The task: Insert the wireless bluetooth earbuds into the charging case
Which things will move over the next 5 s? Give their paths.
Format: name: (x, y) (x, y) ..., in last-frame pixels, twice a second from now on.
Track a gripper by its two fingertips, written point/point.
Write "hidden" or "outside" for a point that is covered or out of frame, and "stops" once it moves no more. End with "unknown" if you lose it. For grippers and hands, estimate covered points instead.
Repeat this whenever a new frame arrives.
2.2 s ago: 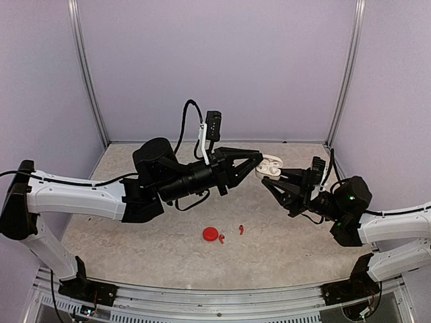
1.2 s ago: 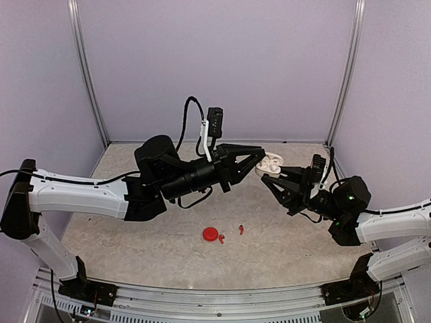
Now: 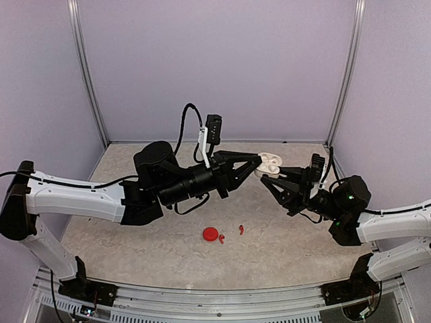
white earbud charging case: (269, 166) (269, 166) (271, 164) (271, 186) (269, 191) stops
robot's left gripper: (256, 157)/(259, 159) (254, 157)/(259, 160) (241, 162)/(257, 176) (213, 158)/(228, 188) (229, 163)/(246, 187) (234, 167)/(250, 191) (237, 168)/(253, 192) (241, 176)/(255, 201) (231, 165)/(243, 189) (237, 172)/(247, 197) (242, 172)/(251, 197)
robot's right gripper: (263, 177)/(265, 170) (264, 177)/(266, 169) (267, 176)/(269, 168) (271, 196)/(271, 188) (270, 204)/(269, 197) stops

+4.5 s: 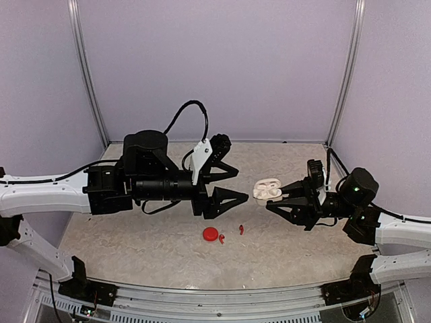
robot's left gripper: (237, 173)/(247, 198) (242, 173)/(252, 198) (245, 173)/(254, 198) (250, 177)/(259, 202) (252, 182)/(259, 211) (246, 181)/(253, 209) (246, 178)/(253, 203) (246, 177)/(254, 200) (247, 176)/(255, 199) (251, 175)/(259, 197) (252, 173)/(260, 197)
robot's right gripper: (268, 204)/(267, 196) (268, 204)/(267, 196) (269, 204)/(267, 196) (267, 205)/(266, 198) (267, 206)/(266, 198) (267, 208)/(265, 200) (265, 210)/(264, 202) stops

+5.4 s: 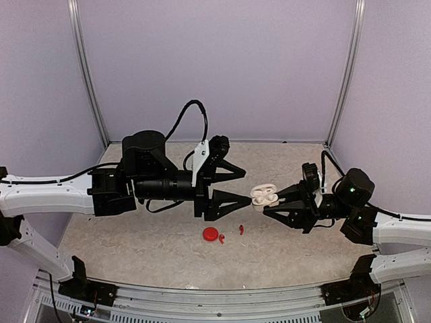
white earbud charging case: (265, 197) (263, 198) (259, 195) (252, 193) (250, 193) (249, 194) (238, 191) (186, 157) hidden hidden hidden
robot's left gripper: (244, 174)/(250, 201) (257, 191)/(261, 220) (249, 190)/(255, 224) (233, 176)/(245, 207) (242, 186)/(249, 213) (243, 186)/(249, 207) (240, 191)/(246, 209) (172, 160)/(183, 163) (150, 188)/(160, 186) (155, 195)/(165, 194) (154, 188)/(173, 188)
robot's right gripper: (265, 210)/(263, 202) (263, 210)/(261, 202) (260, 206)/(258, 199) (251, 199)/(250, 195) (249, 201)/(248, 197) (248, 202)/(248, 199) (254, 195)/(254, 183) (271, 170)/(279, 155) (274, 146)/(283, 141) (277, 138)/(286, 139) (278, 146)/(287, 147)

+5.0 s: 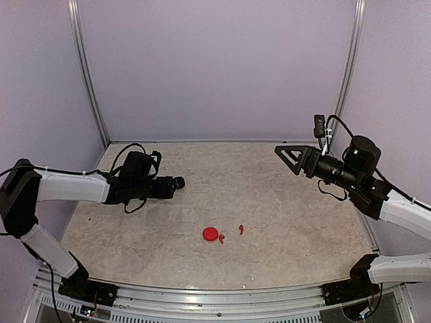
red round charging case: (210, 234) (210, 234) (210, 234) (210, 234) (211, 233) (217, 234) (233, 229) (239, 231) (242, 233) stops
robot's left gripper: (157, 186)/(176, 187) (202, 209)/(213, 223) (204, 225)/(213, 240) (204, 229)/(212, 241) (208, 228)/(214, 239) (216, 226)/(219, 241) (236, 223)/(234, 241) (241, 223)/(237, 242) (244, 227)/(239, 245) stops
robot's right gripper: (277, 148)/(287, 149) (276, 173)/(287, 169) (274, 182)/(286, 174) (274, 185)/(284, 177) (275, 186)/(284, 178) (272, 198)/(274, 191) (270, 211)/(266, 207) (259, 221)/(254, 218) (252, 230)/(249, 228) (248, 233)/(245, 231) (250, 237)/(247, 235)

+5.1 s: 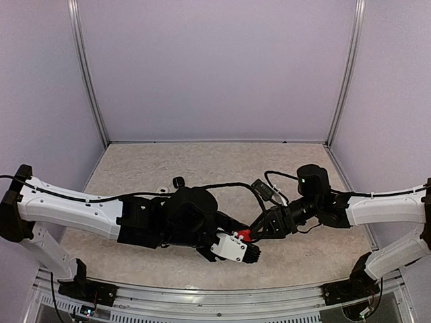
red round charging case: (244, 236) (244, 235) (243, 236) (249, 212) (256, 188) (256, 187) (257, 186) (255, 193) (253, 200) (251, 207) (251, 207)
robot's left gripper: (246, 229)/(240, 246) (247, 228)/(242, 245) (246, 228)/(240, 245) (242, 212)/(237, 240) (227, 168)/(245, 203) (250, 175)/(264, 202) (253, 179)/(262, 198) (251, 193)/(254, 214) (250, 199)/(251, 220) stops
robot's right gripper: (250, 237)/(247, 234) (249, 237)/(247, 235) (248, 237)/(246, 236) (250, 229)/(248, 228) (263, 190)/(262, 188) (264, 187)/(263, 185) (263, 190)/(262, 188) (262, 204)/(259, 200) (255, 211)/(253, 207) (252, 214)/(250, 211) (251, 214)/(249, 210)

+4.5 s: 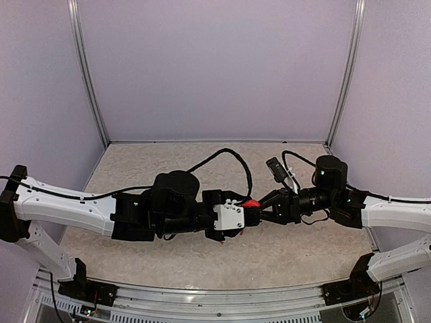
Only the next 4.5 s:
red round charging case: (251, 208) (251, 207) (251, 206) (253, 204) (255, 201) (258, 198) (258, 197) (259, 197) (259, 196) (264, 195)
robot's left gripper: (249, 200)/(251, 220) (250, 199)/(251, 220) (249, 198)/(251, 218) (248, 195)/(251, 214) (238, 183)/(247, 221) (240, 171)/(251, 202) (248, 169)/(260, 195) (249, 171)/(260, 196) (241, 159)/(254, 182) (226, 156)/(242, 181)
robot's right gripper: (252, 214)/(250, 211) (250, 214)/(249, 210) (250, 212)/(249, 210) (249, 212)/(249, 209) (254, 209)/(253, 206) (257, 206)/(256, 202) (257, 206)/(257, 201) (257, 206)/(257, 201) (258, 207)/(257, 202) (263, 208)/(262, 203)

